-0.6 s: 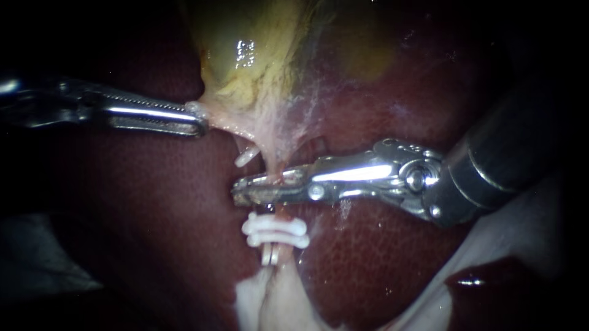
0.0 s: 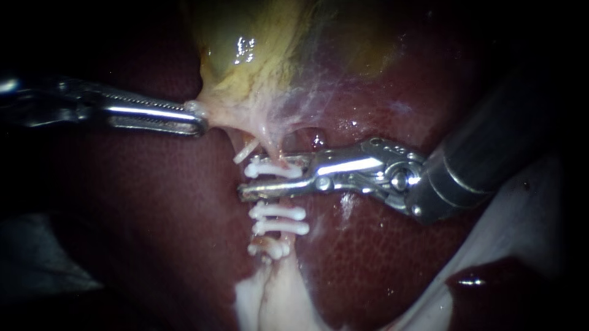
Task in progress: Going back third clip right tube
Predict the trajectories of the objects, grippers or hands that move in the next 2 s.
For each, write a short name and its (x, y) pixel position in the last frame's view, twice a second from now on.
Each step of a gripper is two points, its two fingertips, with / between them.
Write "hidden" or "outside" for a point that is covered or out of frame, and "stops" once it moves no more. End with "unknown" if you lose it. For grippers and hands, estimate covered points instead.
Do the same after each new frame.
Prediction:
white surgical clip: (273, 168) (275, 162) (262, 170) stops
thin pink tissue tube: (285, 190) (286, 186) (276, 192) stops
right gripper: (248, 163)/(239, 193) (264, 153)/(254, 183) (274, 160)/(260, 192) (296, 161)/(289, 204) (329, 154)/(329, 210)

